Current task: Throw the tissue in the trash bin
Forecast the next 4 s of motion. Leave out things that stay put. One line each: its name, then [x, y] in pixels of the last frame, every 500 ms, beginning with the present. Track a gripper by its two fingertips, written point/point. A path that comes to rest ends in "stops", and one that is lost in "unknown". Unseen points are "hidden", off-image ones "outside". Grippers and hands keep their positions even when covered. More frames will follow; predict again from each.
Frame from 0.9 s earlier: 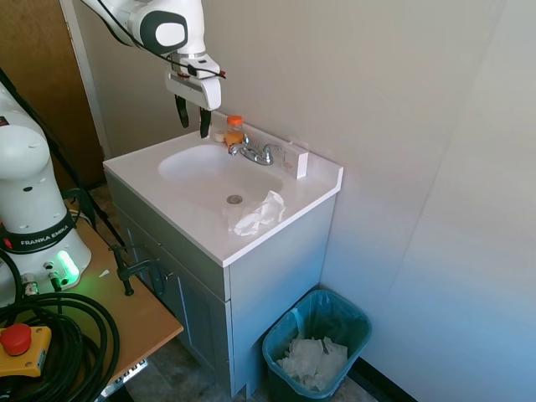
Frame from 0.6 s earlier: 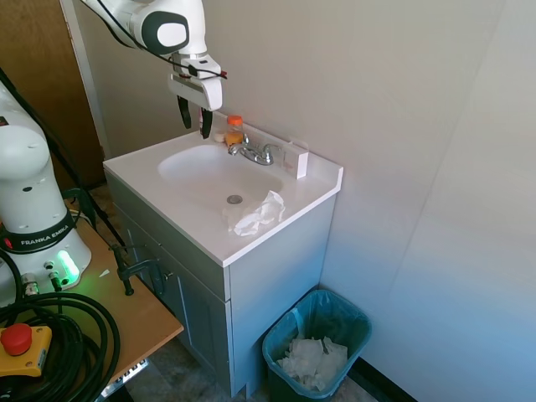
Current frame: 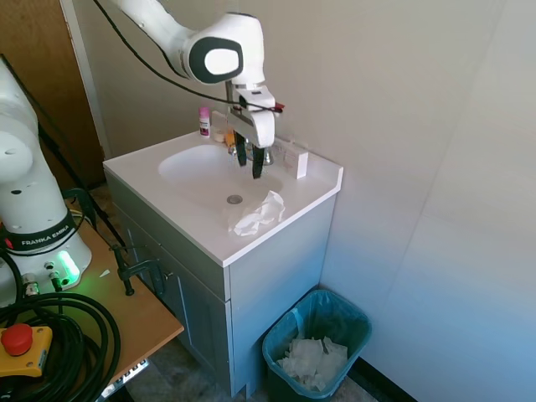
crumpled white tissue: [257, 214] [257, 214] [257, 214] [259, 214] [262, 208] [273, 198] [310, 214] [334, 228] [335, 235]
robot gripper with black fingers: [243, 166]/[256, 178] [247, 198]/[259, 213] [252, 209]/[265, 224] [256, 209]/[264, 218] [262, 205]/[265, 210] [275, 198]/[278, 201] [312, 213]/[315, 216] [337, 224]/[339, 227] [338, 225]/[340, 230]

